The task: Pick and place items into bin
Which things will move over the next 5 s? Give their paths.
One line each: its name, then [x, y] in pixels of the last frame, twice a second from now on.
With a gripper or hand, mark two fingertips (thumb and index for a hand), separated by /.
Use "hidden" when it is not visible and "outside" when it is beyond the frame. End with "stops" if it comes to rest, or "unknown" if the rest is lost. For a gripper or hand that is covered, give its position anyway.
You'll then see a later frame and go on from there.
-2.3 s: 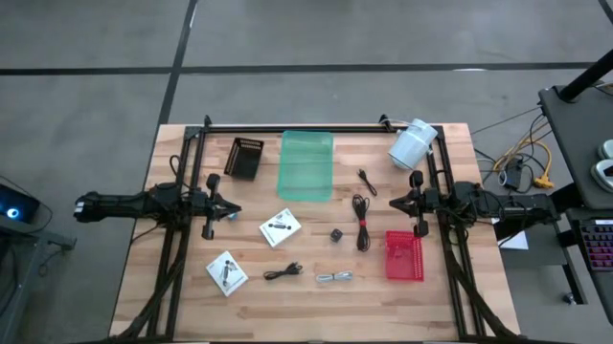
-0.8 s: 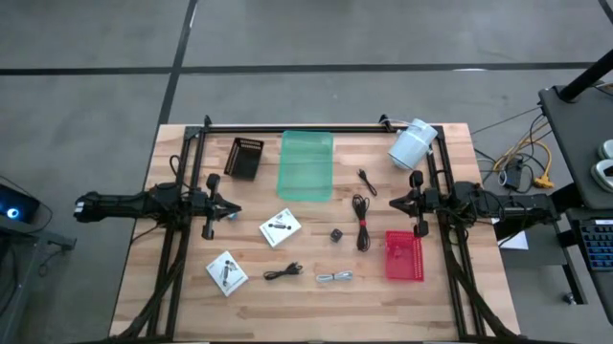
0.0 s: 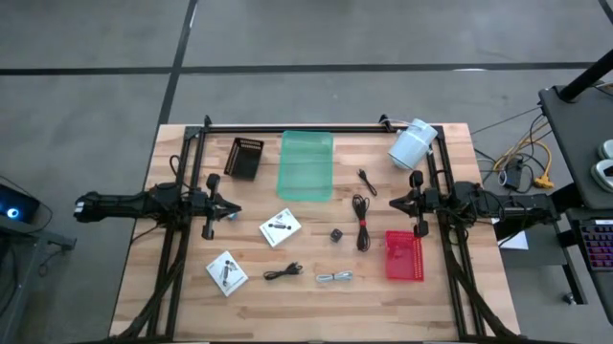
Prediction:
robot's left gripper: [241, 210]/[241, 210] [241, 209]/[241, 209] [241, 209]/[241, 209] [241, 208]/[241, 208] [240, 200]/[240, 200] [241, 196]/[241, 196] [247, 198]/[247, 199] stops
robot's right gripper: [388, 204]/[388, 204] [388, 204]/[388, 204] [388, 203]/[388, 203] [389, 202]/[389, 202] [387, 192]/[387, 192] [382, 192]/[382, 190] [385, 190]/[386, 183] [390, 185]/[390, 177] [387, 187]/[387, 180] [368, 192]/[369, 184] [350, 194]/[351, 186]

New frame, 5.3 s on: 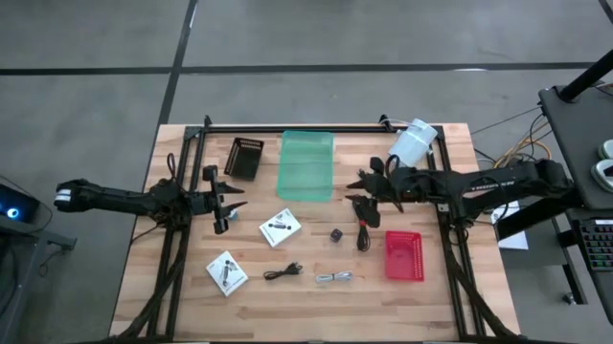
robot's right gripper: [344, 195]/[345, 187] [344, 191]/[346, 185] [353, 186]/[355, 180] [359, 184]/[362, 178] [362, 183]/[366, 178] [367, 178]/[370, 174] [366, 178]/[369, 174] [364, 178]/[368, 174] [369, 181]/[372, 178] [370, 185]/[373, 182] [371, 190]/[375, 187]

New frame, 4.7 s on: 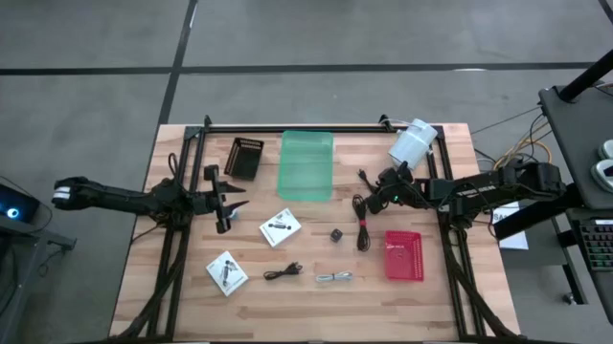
small black bundled cable: [367, 183] [367, 183] [367, 183] [364, 184] [359, 185] [359, 185] [360, 183] [356, 176] [352, 168] [347, 163] [339, 173]
robot's right gripper: [371, 187]/[374, 184] [372, 190]/[376, 188] [373, 192]/[377, 189] [371, 193]/[375, 190] [367, 191]/[371, 189] [368, 191]/[370, 189] [369, 190]/[369, 190] [364, 184]/[364, 184] [356, 169]/[356, 169] [353, 170]/[353, 170] [347, 178]/[347, 178]

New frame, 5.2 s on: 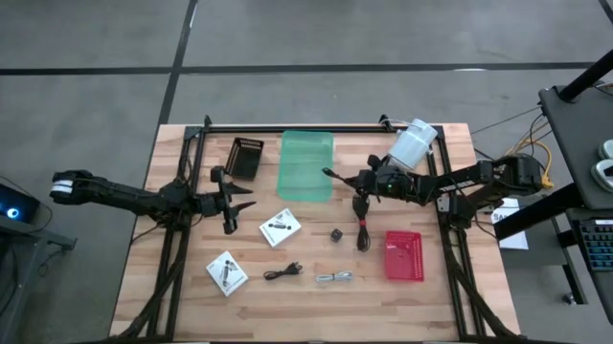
small black bundled cable: [336, 177] [332, 187] [331, 201] [338, 221] [352, 235] [363, 244] [359, 240] [348, 232] [336, 219] [325, 203] [314, 187]
robot's right gripper: [344, 181]/[344, 181] [340, 189]/[340, 189] [339, 200]/[339, 200] [342, 218]/[342, 218] [348, 229]/[348, 229] [361, 240]/[361, 240] [360, 239]/[360, 239] [350, 230]/[350, 230] [341, 218]/[341, 218] [334, 204]/[334, 204] [323, 186]/[323, 186]

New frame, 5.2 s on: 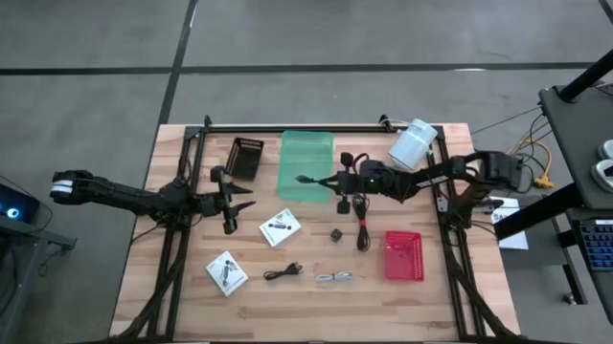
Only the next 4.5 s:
passerby's hand: outside outside outside [69, 297]/[80, 312] [60, 144]/[79, 140] outside outside outside outside outside

